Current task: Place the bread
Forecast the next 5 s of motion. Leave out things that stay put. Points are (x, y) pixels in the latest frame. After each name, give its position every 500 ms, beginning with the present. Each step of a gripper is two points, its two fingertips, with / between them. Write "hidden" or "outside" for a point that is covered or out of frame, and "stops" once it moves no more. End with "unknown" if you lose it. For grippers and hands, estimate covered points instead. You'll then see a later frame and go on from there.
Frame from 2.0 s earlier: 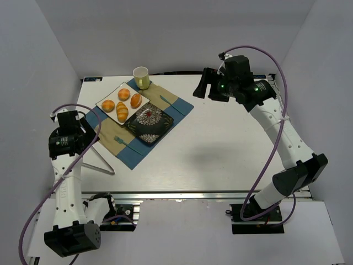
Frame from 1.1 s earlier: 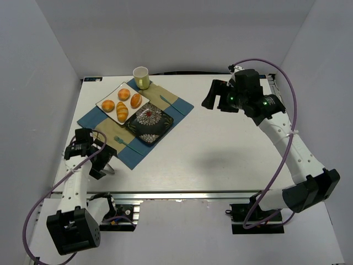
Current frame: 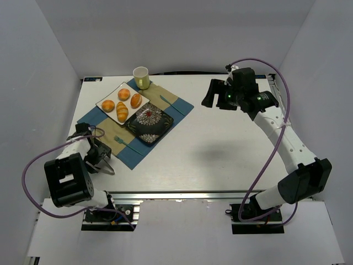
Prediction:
metal tongs: (95, 160) (95, 160) (96, 161) (82, 130) (86, 109) (104, 104) (104, 101) (105, 104) (106, 106) (110, 106) (127, 98)
round bread roll: (108, 105) (108, 105) (108, 105) (108, 105) (108, 105) (108, 106) (109, 106) (109, 106) (109, 106) (111, 104) (130, 93)
robot's left gripper: (97, 171)/(108, 158) (92, 169)/(103, 157) (93, 166)/(100, 157) (85, 140)/(91, 131) (93, 110)/(100, 104) (106, 113)/(113, 109) (103, 111)/(111, 106) (102, 112)/(112, 107) (105, 112)/(115, 107) (107, 112)/(113, 109) (116, 95)/(122, 92)

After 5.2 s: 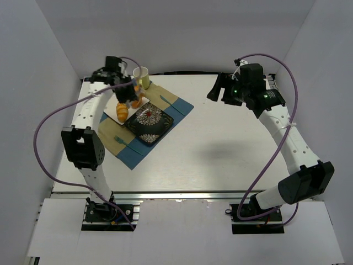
metal tongs: (132, 96) (146, 110) (143, 113) (141, 118) (138, 114) (126, 109) (119, 111) (121, 116) (118, 110) (131, 109) (148, 123)
round bread roll: (136, 90) (153, 108) (149, 110) (146, 114) stops
striped croissant: (122, 112) (122, 112) (122, 112) (122, 112) (122, 112) (122, 112) (122, 112) (121, 112) (120, 104) (136, 101) (158, 113)
robot's left gripper: (132, 102)/(138, 99) (145, 117)/(151, 115) (139, 118)/(145, 117) (137, 124)/(145, 123) (134, 121)/(146, 118) (121, 116)/(133, 113) (117, 118)/(128, 115) (117, 124)/(128, 122) (117, 124)/(123, 122) (126, 106)/(132, 104) (142, 127)/(148, 128)
robot's right gripper: (208, 96)/(224, 99) (215, 91)/(231, 95) (215, 93)/(231, 97) (215, 95)/(230, 99) stops

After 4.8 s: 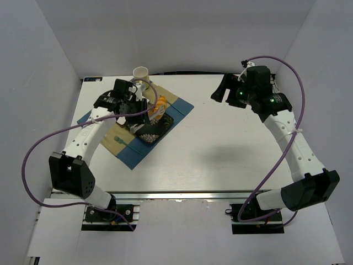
metal tongs: (148, 119) (146, 128) (145, 132) (144, 132) (124, 126) (97, 145) (98, 156) (100, 165) (98, 167) stops
striped croissant: (159, 108) (158, 118) (155, 125) stops
robot's left gripper: (144, 123)/(150, 123) (142, 131)/(148, 132) (140, 136)/(147, 137) (137, 135)/(148, 137) (123, 129)/(134, 128) (99, 153)/(107, 144) (96, 165)/(104, 155) (96, 173)/(105, 163) (94, 174)/(105, 162) (85, 157)/(97, 142) (79, 152)/(91, 134)
robot's right gripper: (212, 96)/(228, 100) (214, 97)/(229, 101) (214, 98)/(229, 103) (214, 98)/(229, 103) (213, 101)/(228, 105) (211, 101)/(226, 105) (211, 103)/(225, 107) (211, 103)/(225, 107) (211, 103)/(225, 107) (210, 103)/(225, 107) (207, 100)/(222, 105)

